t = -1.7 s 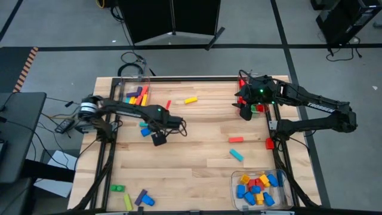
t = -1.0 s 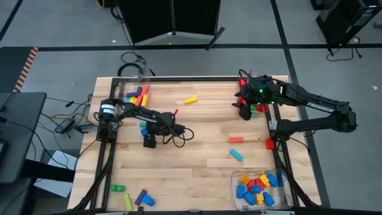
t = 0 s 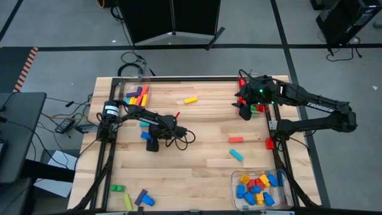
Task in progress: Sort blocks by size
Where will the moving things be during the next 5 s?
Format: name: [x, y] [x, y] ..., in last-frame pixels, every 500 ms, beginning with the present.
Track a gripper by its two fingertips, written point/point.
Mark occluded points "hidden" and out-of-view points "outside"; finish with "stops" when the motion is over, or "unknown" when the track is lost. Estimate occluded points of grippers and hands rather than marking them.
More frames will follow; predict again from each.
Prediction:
blue single-stud block: [146, 136] [151, 137] [155, 138] hidden hidden hidden hidden [230, 90] [230, 87] stops
robot's left gripper: [149, 132]/[147, 140] [144, 133]/[142, 141] [150, 137]/[150, 141] [176, 131]/[176, 136] [204, 111]/[205, 115] [228, 100]/[229, 105] [234, 95]/[235, 100] [235, 92]/[236, 96] stops
robot's right gripper: [232, 105]/[234, 96] [232, 105]/[234, 96] [232, 105]/[234, 96] [233, 107]/[237, 101] [243, 106]/[246, 101] [241, 104]/[241, 98] [231, 97]/[230, 91] [235, 84]/[237, 78] [231, 85]/[232, 79] [234, 83]/[234, 74] [225, 88]/[225, 80]

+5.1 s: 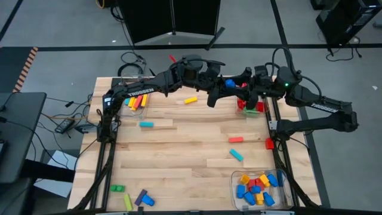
blue single-stud block: [230, 85] [230, 85] [230, 85] [242, 92] [251, 118] [256, 146] [261, 173] [267, 186] hidden hidden hidden
robot's left gripper: [236, 89]/[236, 94] [236, 89]/[236, 94] [236, 88]/[236, 95] [228, 92]/[229, 98] [212, 103]/[216, 111] [207, 115]/[210, 125] [191, 129]/[194, 138] [180, 136]/[184, 145] [181, 138]/[184, 146] [189, 137]/[192, 146] [191, 137]/[193, 146]
robot's right gripper: [225, 88]/[225, 80] [225, 86]/[225, 81] [226, 86]/[225, 81] [236, 89]/[236, 85] [251, 119]/[251, 116] [246, 146]/[247, 143] [250, 172]/[255, 170] [265, 184]/[270, 182] [266, 189]/[273, 186] [265, 191]/[273, 187] [264, 193]/[275, 186]

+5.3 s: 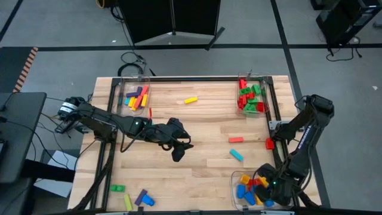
robot's left gripper: [191, 137]/[193, 146] [190, 140]/[192, 148] [189, 149]/[190, 159] [186, 154]/[186, 165] [185, 146]/[188, 156] [186, 144]/[189, 154] [186, 141]/[189, 151] [187, 138]/[190, 147] stops
robot's right gripper: [262, 197]/[275, 189] [257, 164]/[269, 156] [243, 152]/[249, 139] [247, 149]/[248, 136] [265, 149]/[267, 137] [266, 145]/[267, 133] [267, 150]/[267, 138] [268, 152]/[268, 141] [268, 155]/[268, 143] stops

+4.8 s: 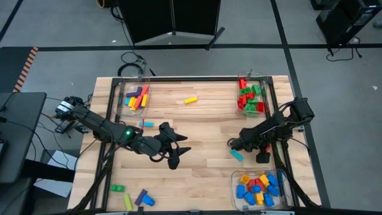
red single-stud block: [267, 147] hidden [252, 149] [252, 148] [252, 148] [252, 147] [261, 146] hidden hidden [238, 182] [238, 179]
robot's left gripper: [188, 138]/[191, 148] [188, 138]/[192, 148] [189, 141]/[192, 151] [189, 141]/[192, 151] [189, 146]/[191, 155] stops
robot's right gripper: [270, 155]/[270, 144] [267, 155]/[268, 149] [266, 156]/[267, 148] [254, 159]/[257, 145] [250, 154]/[254, 144] [252, 152]/[254, 147] [260, 151]/[262, 146] [257, 162]/[262, 159] [246, 188]/[251, 185] [239, 193]/[248, 188] [245, 171]/[252, 164]

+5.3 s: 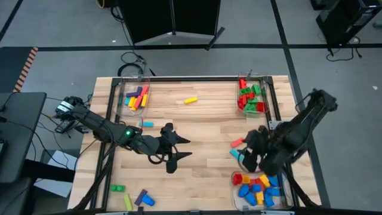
robot's left gripper: [191, 142]/[192, 152] [181, 137]/[185, 147] [173, 158]/[173, 167] [173, 175]/[172, 183] [179, 175]/[181, 184] [179, 170]/[183, 186] [173, 186]/[171, 202] [160, 196]/[153, 211] [154, 195]/[148, 210] [149, 192]/[144, 204] [150, 199]/[148, 205]
robot's right gripper: [238, 152]/[243, 143] [234, 149]/[232, 139] [234, 144]/[232, 135] stops

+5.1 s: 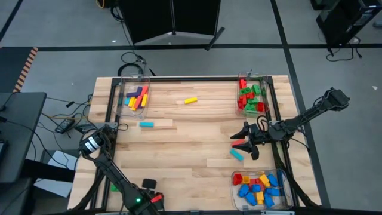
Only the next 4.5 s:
blue single-stud block: hidden hidden hidden hidden [183, 87] [196, 95] [212, 112] [222, 125] [224, 128] [225, 127]
robot's left gripper: [150, 199]/[148, 205] [166, 180]/[167, 186] [190, 142]/[193, 147] [187, 105]/[188, 110] [178, 87]/[180, 92] [196, 94]/[197, 99] [209, 108]/[211, 114] [223, 127]/[225, 132] stops
robot's right gripper: [232, 146]/[230, 138] [232, 146]/[230, 138] [233, 148]/[230, 140] [233, 148]/[230, 140] [232, 144]/[230, 136] [232, 143]/[230, 136] [235, 136]/[232, 130] [237, 130]/[234, 120] [226, 129]/[225, 119] [222, 132]/[220, 123]

